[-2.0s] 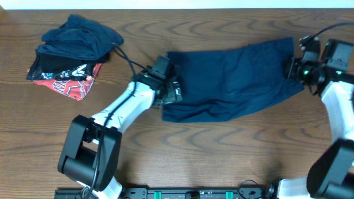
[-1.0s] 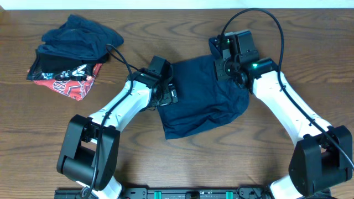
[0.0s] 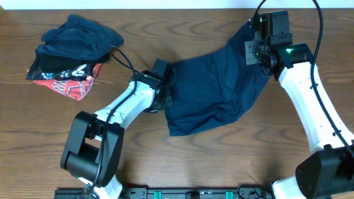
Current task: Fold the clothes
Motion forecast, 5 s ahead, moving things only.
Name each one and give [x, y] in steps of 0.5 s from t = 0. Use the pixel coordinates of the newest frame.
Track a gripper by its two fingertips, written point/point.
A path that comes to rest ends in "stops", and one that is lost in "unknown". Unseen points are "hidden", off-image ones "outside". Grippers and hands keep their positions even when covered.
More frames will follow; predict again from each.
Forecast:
navy blue shorts: [217, 86] [215, 86] [208, 92] [200, 99] [199, 99] [200, 98] [200, 97] [199, 99] [197, 100] stops
robot's left gripper: [161, 106]/[164, 105] [168, 107]/[170, 107] [168, 109]/[170, 109] [168, 109]/[169, 109] [168, 109]/[169, 109] [168, 110]/[170, 109] [149, 111]/[165, 106] [159, 94]/[176, 90] [172, 102]/[188, 99] [175, 121]/[192, 118] [173, 123]/[190, 121]
robot's right gripper: [255, 48]/[255, 48] [253, 48]/[253, 48] [216, 64]/[216, 64] [185, 83]/[185, 83] [175, 88]/[183, 84] [210, 60]/[211, 60] [214, 81]/[214, 81] [201, 104]/[202, 104] [201, 104]/[203, 104] [207, 61]/[209, 61] [193, 84]/[197, 83]

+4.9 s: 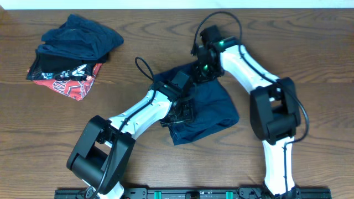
robot's left gripper: [174, 122]/[191, 120] [174, 121]/[191, 119] [160, 67]/[182, 69] [151, 74]/[171, 76] [146, 104]/[164, 104] [159, 112]/[175, 111] [157, 99]/[179, 97] stops
robot's right gripper: [195, 82]/[197, 81] [199, 78]/[204, 77] [223, 75]/[234, 75] [212, 117]/[223, 116] [215, 121]/[227, 120] [226, 98]/[239, 99] [235, 86]/[255, 88] [226, 106]/[245, 107] [212, 105]/[226, 104] [214, 102]/[228, 106] [216, 97]/[216, 97]

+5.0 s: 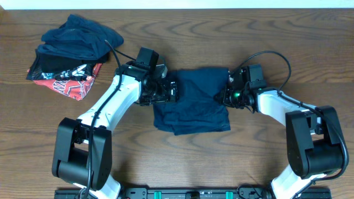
navy blue shorts: [192, 101] [259, 80] [316, 84] [333, 92] [339, 86] [342, 81] stops
robot's left gripper: [157, 100]/[179, 98] [157, 101]/[179, 99] [156, 102]/[178, 100] [156, 103]/[178, 101] [156, 103]/[178, 101] [156, 103]/[178, 101] [156, 103]/[178, 101] [151, 101]/[174, 99] [122, 103]/[147, 100] [107, 105]/[134, 99] [98, 114]/[128, 109]
robot's right gripper: [216, 97]/[216, 97] [290, 74]/[290, 74] [343, 97]/[343, 97] outside outside outside [343, 103]/[343, 128] [328, 81]/[343, 105] [269, 77]/[296, 85] [268, 86]/[296, 93] [280, 103]/[311, 113]

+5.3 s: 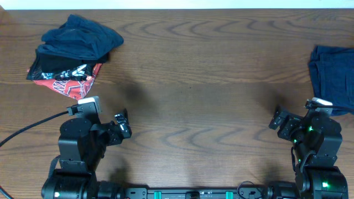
robot's left gripper: [96, 114]/[126, 110] [96, 114]/[126, 110] [96, 114]/[126, 110] [96, 115]/[126, 110] [96, 114]/[126, 110] [96, 115]/[126, 110] [96, 115]/[126, 110] [96, 116]/[126, 111] [88, 120]/[117, 114] [89, 113]/[118, 109] [89, 113]/[119, 111]
robot's right gripper: [278, 106]/[308, 116] [280, 113]/[312, 123] [281, 107]/[313, 114] [274, 109]/[306, 114] [272, 107]/[304, 111] [268, 110]/[299, 112] stops

